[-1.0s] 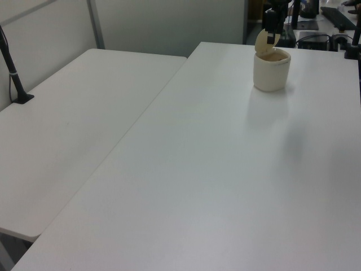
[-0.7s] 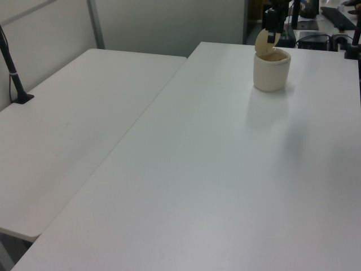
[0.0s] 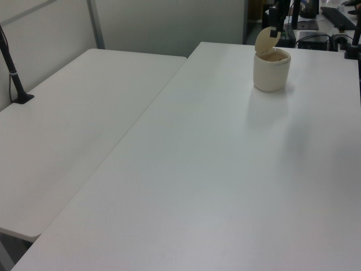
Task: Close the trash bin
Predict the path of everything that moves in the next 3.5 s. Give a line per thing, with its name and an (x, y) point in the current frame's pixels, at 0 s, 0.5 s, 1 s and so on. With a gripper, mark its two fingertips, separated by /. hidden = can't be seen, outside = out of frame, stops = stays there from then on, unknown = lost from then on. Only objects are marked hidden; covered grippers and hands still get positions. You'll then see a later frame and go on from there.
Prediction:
cream trash bin lid: (268, 40) (268, 40) (268, 40) (268, 40) (271, 49) (272, 55) stops
black robot gripper: (273, 37)/(274, 37) (266, 32)/(267, 31) (262, 29)/(263, 29) (264, 33)/(265, 33) (273, 46)/(275, 46) (275, 54)/(276, 54) (275, 47)/(276, 47) (265, 55)/(267, 54)

